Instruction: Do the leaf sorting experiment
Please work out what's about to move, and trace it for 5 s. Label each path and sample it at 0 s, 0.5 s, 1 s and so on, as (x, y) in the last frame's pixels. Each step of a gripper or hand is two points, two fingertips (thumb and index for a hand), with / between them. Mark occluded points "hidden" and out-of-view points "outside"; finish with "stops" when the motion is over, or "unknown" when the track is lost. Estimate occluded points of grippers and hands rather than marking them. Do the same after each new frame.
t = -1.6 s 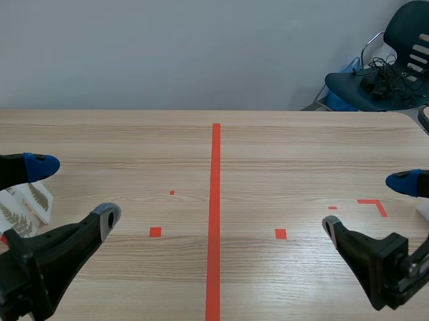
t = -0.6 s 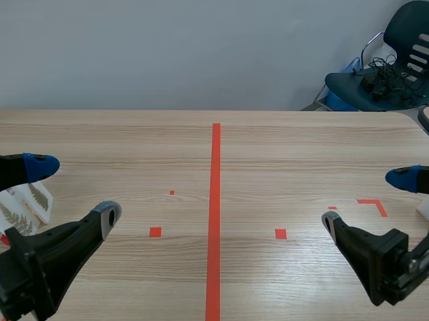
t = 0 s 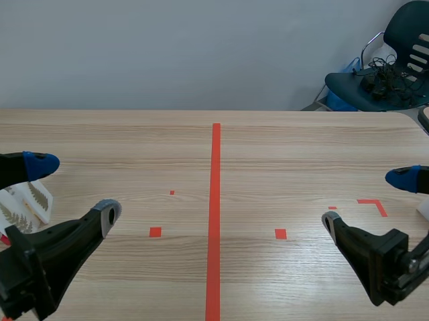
white card with small round leaf: hidden hidden (202, 243) (202, 243) (202, 243) (202, 246) (231, 246) (306, 234) (380, 223) (413, 218) (417, 218)
robot's left gripper: (61, 166)/(114, 201) (61, 166)/(114, 201) (61, 166)/(114, 201) (61, 166)/(114, 201) (61, 166)/(114, 201) (61, 166)/(114, 201) (61, 166)/(114, 201) (61, 153)/(115, 188) stops
robot's right gripper: (329, 217)/(385, 180) (330, 221)/(385, 181) (331, 194)/(387, 152) (256, 227)/(296, 180) (184, 262)/(223, 221) (184, 256)/(196, 241) (220, 211)/(224, 208) (349, 182)/(353, 182) (395, 215)/(400, 216) outside (416, 203)/outside

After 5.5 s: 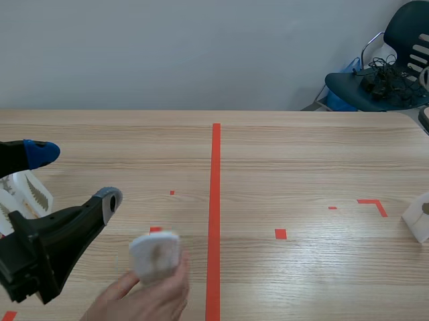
tall white card with narrow leaf: (156, 259) (201, 210) (219, 191) (219, 191) (219, 191) (219, 191) (220, 190) (226, 189) (231, 177) (326, 201) (390, 215)
human hand: (137, 274)/(184, 255) (185, 229)/(223, 220) outside outside outside outside outside outside outside outside outside
robot's right gripper: (427, 76)/outside (312, 156)/(368, 116) (312, 185)/(370, 145) (332, 175)/(389, 145) (276, 189)/(316, 165) (214, 197)/(249, 163) (201, 195)/(225, 172) (214, 187)/(217, 184) (217, 174)/(220, 171) (279, 170)/(282, 168) (389, 192)/(393, 191)

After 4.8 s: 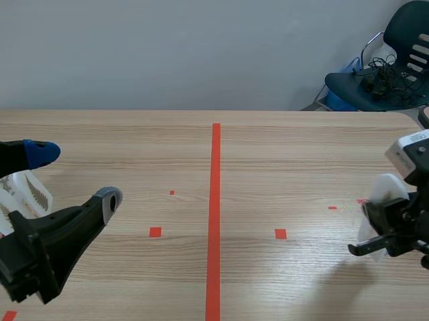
tall white card with narrow leaf: (383, 216) (401, 214) (422, 220) stops
white card with compound leaf sprig: hidden hidden hidden hidden (64, 292) (176, 224) (205, 208) stops
human hand: outside outside outside outside (34, 303)/(95, 286) (153, 228)/(203, 227) (152, 264)/(187, 254) outside outside outside outside
robot's left gripper: (61, 154)/(115, 189) (61, 154)/(115, 189) (61, 154)/(115, 189) (61, 154)/(115, 189) (61, 154)/(115, 189) (61, 154)/(115, 189) (61, 154)/(115, 189) (61, 154)/(115, 189) (89, 171)/(138, 217) (162, 201)/(198, 236) (210, 186)/(246, 220)
robot's right gripper: (362, 205)/(365, 204) (390, 205)/(393, 205) (424, 192)/(427, 192) (402, 193)/outside (419, 92)/outside (293, 162)/(348, 125) (281, 197)/(334, 157) (271, 153)/(330, 102) (275, 210)/(329, 148) (282, 221)/(333, 159) (286, 229)/(337, 167)

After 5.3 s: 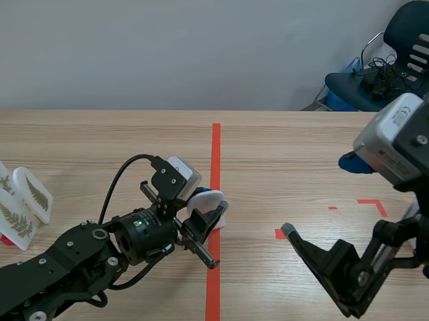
white card with compound leaf sprig: (206, 210) (206, 199) (148, 206) (91, 213) (69, 217) stops
wide white card with ginkgo leaf: hidden hidden hidden hidden hidden hidden (156, 265) (208, 240) (221, 234) stops
human hand: outside outside outside outside outside outside (117, 271)/(200, 257) (176, 247)/(243, 241) outside outside outside
robot's left gripper: (217, 196)/(224, 203) (217, 184)/(218, 184) (109, 191)/(110, 191) (73, 204)/(74, 204) (59, 198)/(77, 200) (41, 135)/(80, 147) (76, 124)/(140, 165) (79, 136)/(142, 177) (81, 141)/(143, 183) stops
robot's right gripper: (287, 229)/(337, 168) (284, 225)/(336, 163) (284, 224)/(335, 163) (284, 224)/(335, 163) (285, 225)/(336, 163) (284, 224)/(335, 162) (307, 181)/(367, 128) (331, 201)/(388, 142) (334, 206)/(390, 145) (308, 210)/(349, 161) (268, 226)/(306, 199)

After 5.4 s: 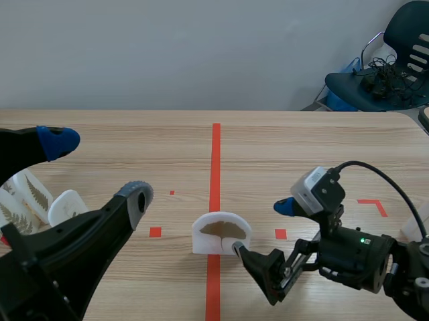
wide white card with ginkgo leaf: (221, 234) (221, 234) (219, 241) (275, 204) (352, 200) (391, 217) (400, 222) (404, 225) (407, 228) stops
white card with maple leaf: hidden hidden hidden hidden hidden hidden hidden hidden (199, 254) (203, 245) (205, 240)
robot's left gripper: (81, 141)/(143, 183) (81, 135)/(143, 175) (81, 135)/(143, 176) (81, 135)/(143, 176) (80, 124)/(142, 163) stops
robot's right gripper: (236, 247)/(271, 210) (206, 249)/(239, 208) (214, 245)/(219, 240) (265, 195)/(268, 192) (343, 189)/(347, 188) (390, 216)/(395, 216) (402, 213)/(407, 213) (383, 211)/(419, 211) (389, 109)/outside (313, 141)/(369, 106) (290, 159)/(346, 115)

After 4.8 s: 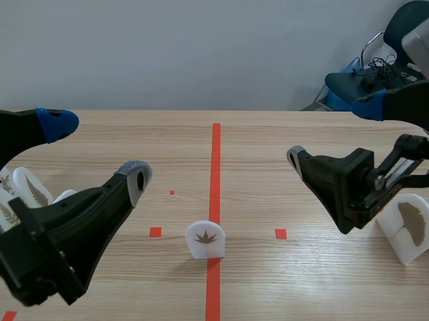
white card with maple leaf: (205, 240) (205, 240) (205, 240) (205, 240) (201, 247) (213, 226) (255, 193) (311, 204) (367, 216) (371, 217) (375, 219)
robot's left gripper: (80, 124)/(142, 163) (80, 123)/(142, 163) (86, 130)/(143, 182) (59, 150)/(107, 209) (24, 163)/(72, 198) (19, 159)/(68, 194) stops
robot's right gripper: (293, 154)/(350, 110) (252, 200)/(303, 148) (217, 243)/(255, 202) (176, 270)/(213, 222) (189, 259)/(203, 239) (202, 236)/(205, 232) (262, 202)/(266, 199) (348, 186)/(352, 185) (362, 209)/(366, 209) (374, 208)/(397, 208) (370, 130)/(405, 128)

